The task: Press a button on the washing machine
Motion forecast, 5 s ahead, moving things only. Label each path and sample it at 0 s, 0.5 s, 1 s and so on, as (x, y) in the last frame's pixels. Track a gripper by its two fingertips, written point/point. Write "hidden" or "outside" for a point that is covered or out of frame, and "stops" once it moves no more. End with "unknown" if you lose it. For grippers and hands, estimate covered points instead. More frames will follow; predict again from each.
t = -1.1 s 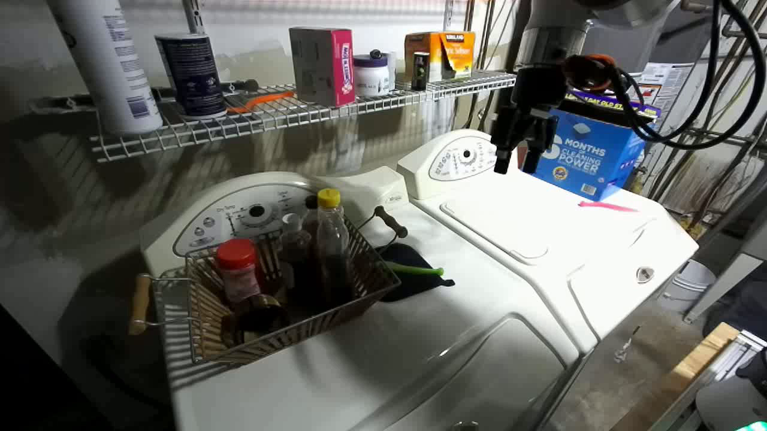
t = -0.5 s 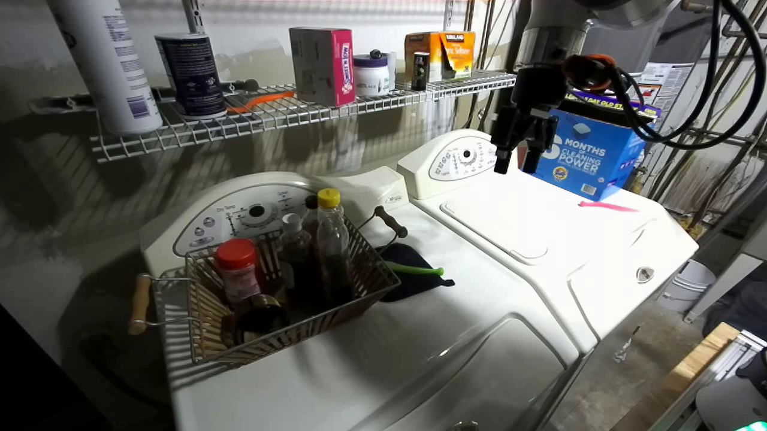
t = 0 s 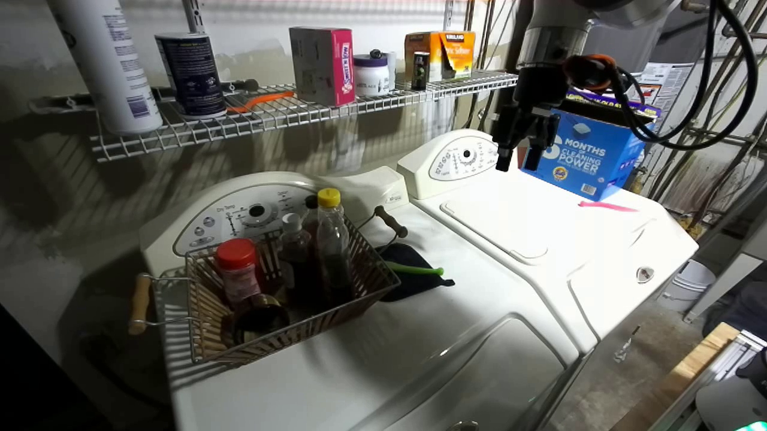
gripper: (530, 169)/(504, 170) (562, 163)/(537, 168) (559, 168)/(548, 172) (544, 157)/(544, 157) (539, 156)/(539, 156) (538, 156)/(537, 156) (531, 153)/(530, 153) (517, 152)/(517, 152) (509, 152)/(509, 152) stops

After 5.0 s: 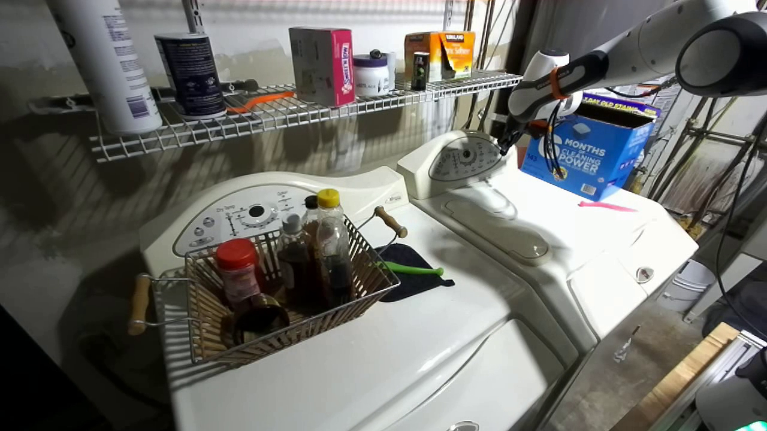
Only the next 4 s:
gripper: (503, 154)/(503, 154) (502, 154)/(502, 154) (499, 154)/(498, 154) (499, 154)/(499, 154) (499, 154)/(498, 155) (496, 155)/(496, 155) (498, 157)/(498, 158) (501, 134)/(492, 140) (514, 121)/(495, 128)

